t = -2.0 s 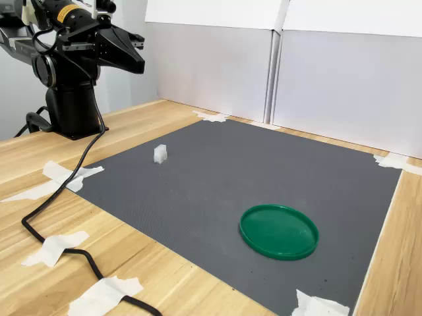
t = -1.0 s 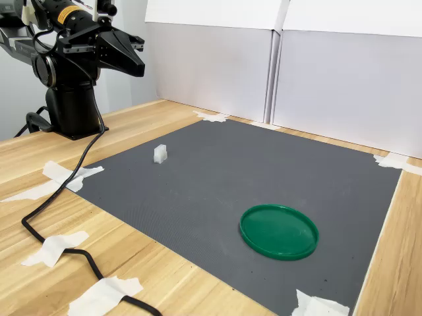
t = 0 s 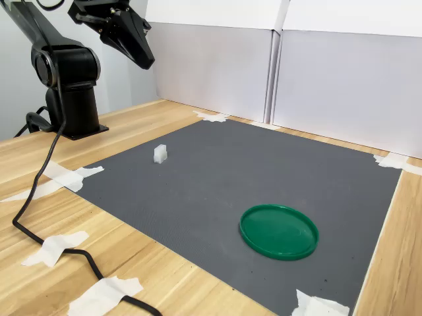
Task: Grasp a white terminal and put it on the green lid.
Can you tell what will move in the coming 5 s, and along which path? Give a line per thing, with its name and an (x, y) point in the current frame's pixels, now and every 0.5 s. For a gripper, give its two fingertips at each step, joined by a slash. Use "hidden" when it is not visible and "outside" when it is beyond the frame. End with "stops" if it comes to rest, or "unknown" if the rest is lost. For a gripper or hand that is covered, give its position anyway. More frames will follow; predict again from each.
black robot gripper: (149, 65)/(152, 64) (135, 72)/(147, 68) (120, 78)/(144, 71) (117, 104)/(144, 90) (130, 127)/(150, 108) (133, 146)/(152, 124) (135, 164)/(153, 140) (137, 171)/(155, 146) (137, 169)/(155, 144) (154, 149)/(169, 129) (144, 149)/(160, 130)

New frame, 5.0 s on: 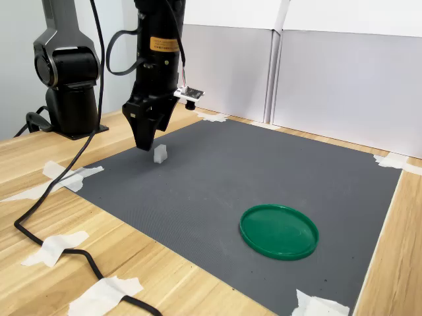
white terminal block: (160, 154) (160, 154) (161, 154) (165, 151) (199, 149) (269, 180) (275, 208) hidden (278, 221) stops
black robot gripper: (144, 149)/(160, 130) (152, 158)/(167, 140) (155, 158)/(166, 144) (162, 155)/(169, 146) (195, 153)/(202, 144) (266, 186)/(270, 174) (273, 216)/(277, 202) (272, 235)/(281, 209) (247, 201)/(261, 176) outside (141, 39)/(145, 35)

